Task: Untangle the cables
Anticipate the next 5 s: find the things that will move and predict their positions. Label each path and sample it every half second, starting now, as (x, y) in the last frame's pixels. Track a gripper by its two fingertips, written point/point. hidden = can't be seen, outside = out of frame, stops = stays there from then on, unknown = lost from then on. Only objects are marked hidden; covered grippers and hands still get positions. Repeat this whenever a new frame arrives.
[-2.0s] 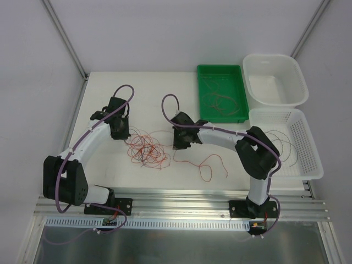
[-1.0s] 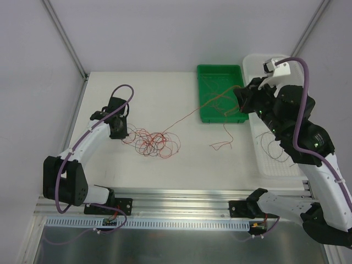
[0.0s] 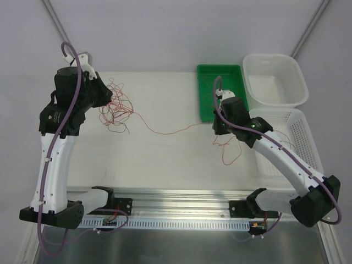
red cable: (184, 131) (179, 145) (184, 153) (188, 156) (189, 155) (189, 155) (189, 155) (196, 154) (211, 143) (212, 152) (212, 153)
red cable: (117, 108) (114, 138) (137, 143) (142, 152) (141, 152) (141, 152) (141, 152) (146, 150) (160, 138) (157, 146) (157, 146)
red cable: (115, 106) (112, 135) (135, 144) (140, 153) (139, 153) (139, 153) (138, 153) (141, 150) (144, 142) (139, 147) (139, 147)
black cable: (116, 114) (109, 133) (135, 148) (140, 158) (140, 158) (140, 158) (140, 158) (143, 156) (150, 148) (144, 154) (142, 154)
black cable: (114, 107) (108, 126) (133, 142) (137, 152) (137, 152) (137, 152) (136, 152) (138, 151) (141, 143) (137, 150) (136, 151)
thin orange cable: (115, 104) (113, 136) (135, 143) (140, 151) (140, 151) (139, 151) (139, 151) (142, 149) (147, 142) (141, 148) (141, 148)
robot's left gripper: (110, 92)/(111, 92) (90, 104)/(91, 103) (130, 125)/(130, 125) (139, 136)/(140, 136) (135, 136)/(136, 136) (135, 137)/(136, 137) (133, 136)/(133, 136) (115, 138)/(116, 138) (111, 141)/(112, 141) (110, 141)/(110, 141) (109, 140)/(109, 140)
robot's right gripper: (214, 128)/(214, 128) (222, 144)/(222, 144) (197, 147)/(211, 143) (186, 148)/(199, 143) (166, 155)/(174, 150) (160, 157)/(166, 153) (161, 157)/(161, 157) (180, 149)/(180, 149) (218, 122)/(218, 122) (196, 152)/(204, 149) (193, 160)/(204, 155)

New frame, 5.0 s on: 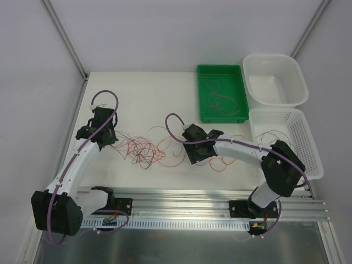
red cable: (212, 153) (212, 153) (216, 154) (235, 154) (235, 163) (235, 166) (234, 162) (227, 141) (256, 104) (261, 98) (265, 94)
black cable: (136, 151) (136, 151) (136, 151) (135, 150) (134, 151) (135, 152) (136, 152) (137, 154) (139, 157) stops
robot's left gripper: (109, 140)/(109, 140) (109, 140)/(109, 140) (108, 141)/(109, 140) (105, 141)/(106, 140) (108, 141)/(108, 141) (111, 141)/(112, 141) (112, 141)/(113, 141) (121, 144)/(122, 144) (131, 149)/(132, 148) stops
robot's right gripper: (194, 161)/(204, 156) (193, 164)/(199, 162) (201, 147)/(201, 147) (239, 123)/(239, 123) (230, 153)/(230, 153) (218, 154)/(228, 155) (222, 152)/(223, 152) (222, 123)/(222, 123) (255, 77)/(255, 77) (272, 67)/(273, 67) (258, 76)/(275, 78)

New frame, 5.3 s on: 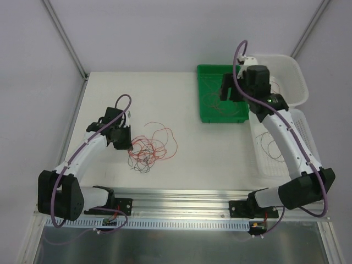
red cable: (157, 143) (157, 143) (158, 144) (162, 146) (175, 140) (200, 140) (209, 146) (205, 153) (202, 157) stops
black cable: (142, 160) (142, 160) (143, 159) (146, 159) (152, 150) (158, 143) (158, 145) (154, 150) (152, 152) (150, 153) (149, 153)
black cable: (139, 157) (139, 157) (140, 157) (142, 156) (143, 148) (141, 141) (139, 140) (139, 141) stops
robot's left gripper: (132, 148)/(133, 148) (131, 147)/(131, 147) (131, 147)/(131, 147) (130, 147)/(131, 147) (117, 143)/(117, 143) (108, 142)/(109, 142) (118, 133)/(118, 133) (125, 126)/(126, 126) (125, 128)/(126, 128) (124, 130)/(125, 130) (124, 131)/(125, 130)
robot's right gripper: (221, 92)/(237, 91) (170, 149)/(181, 141) (158, 157)/(164, 150) (161, 158)/(161, 158) (193, 129)/(193, 129) (228, 126)/(228, 126) (212, 152)/(216, 152) (183, 150)/(192, 145) (173, 159)/(179, 156) (167, 162)/(174, 155) (162, 165)/(166, 160)

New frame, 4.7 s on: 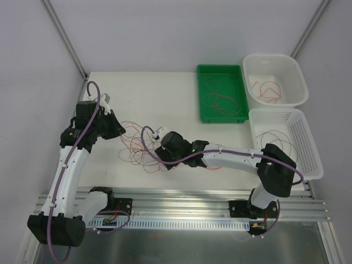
red cable: (202, 157) (202, 157) (202, 157) (209, 155) (214, 159) (216, 164) (215, 165) (214, 165) (218, 158) (235, 125) (252, 110)
red cable: (141, 148) (141, 148) (141, 150) (142, 151) (141, 154) (143, 157) stops
robot's left gripper: (124, 130)/(125, 130) (124, 131)/(125, 131) (115, 134)/(116, 134) (108, 138)/(109, 138) (115, 139)/(116, 139) (128, 144)/(131, 143) (124, 143)/(133, 141) stops
robot's right gripper: (164, 163)/(171, 156) (160, 166)/(164, 163) (167, 156)/(167, 156) (218, 127)/(218, 127) (214, 143)/(214, 143) (208, 164)/(215, 162) (199, 164)/(207, 161) (199, 163)/(204, 161) (201, 160)/(201, 160) (223, 112)/(223, 112) (267, 74)/(267, 74)

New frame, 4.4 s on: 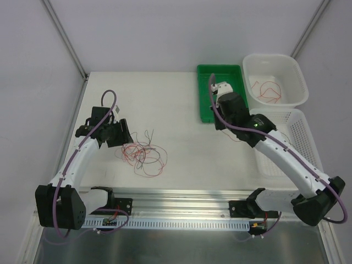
red cable: (233, 128) (250, 112) (266, 96) (270, 92) stops
red cable: (143, 157) (142, 157) (142, 157) (142, 157) (142, 157) (142, 158) (145, 157) (157, 152) (159, 148) (154, 145) (156, 151)
black cable: (146, 150) (146, 150) (146, 150) (146, 150) (146, 150) (146, 151) (157, 148) (185, 134) (205, 140) (208, 141) (234, 115)
black cable: (140, 147) (140, 147) (140, 147) (140, 147) (140, 147) (140, 147) (140, 146) (140, 140) (138, 132) (140, 115) (140, 143)
thin orange cable: (136, 153) (136, 153) (136, 153) (136, 153) (136, 153) (136, 153) (137, 153) (140, 149) (138, 147) (133, 146) (140, 149)
robot's left gripper: (123, 143)/(132, 141) (123, 143)/(133, 141) (123, 143)/(133, 141) (124, 143)/(134, 141) (126, 145)/(135, 143) (131, 147)/(136, 146) (129, 144)/(130, 144) (122, 138)/(122, 138) (123, 131)/(123, 130) (123, 114)/(124, 114) (123, 142)/(130, 141)
robot's right gripper: (216, 118)/(216, 118) (265, 76)/(265, 76) (262, 75)/(277, 78) (229, 80)/(249, 80) (168, 141)/(181, 133) (148, 153)/(157, 143) (165, 149)/(165, 149) (214, 127)/(214, 127) (219, 138)/(219, 138) (215, 144)/(215, 144) (249, 116)/(249, 116)

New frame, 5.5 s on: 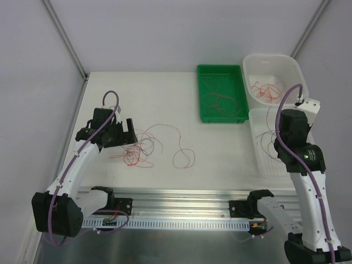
red cable: (156, 151) (156, 151) (156, 151) (156, 151) (157, 152) (161, 151) (168, 151) (172, 147) (169, 149) (164, 149) (162, 148)
black cable: (273, 135) (280, 146) stops
black cable: (140, 145) (140, 145) (140, 145) (140, 144) (141, 143) (142, 142) (139, 140) (126, 121) (133, 115) (139, 129) (141, 135)
thin orange cable: (141, 150) (141, 150) (141, 150) (141, 150) (142, 150) (158, 146) (181, 140) (189, 138) (182, 144) (176, 150) (175, 151)
robot's left gripper: (118, 143)/(137, 140) (118, 143)/(137, 140) (120, 143)/(138, 141) (126, 144)/(135, 143) (129, 144)/(132, 144) (126, 143)/(127, 143) (114, 141)/(115, 141) (92, 112)/(92, 112) (115, 95)/(115, 95) (129, 121)/(129, 121) (130, 129)/(130, 129)
robot's right gripper: (297, 132)/(297, 132) (275, 138)/(292, 150) (221, 129)/(237, 130) (154, 158)/(165, 150) (143, 164)/(146, 162) (169, 158)/(169, 158) (229, 128)/(229, 128) (243, 135)/(243, 135) (227, 144)/(227, 144) (184, 152)/(194, 147) (156, 156)/(163, 153)

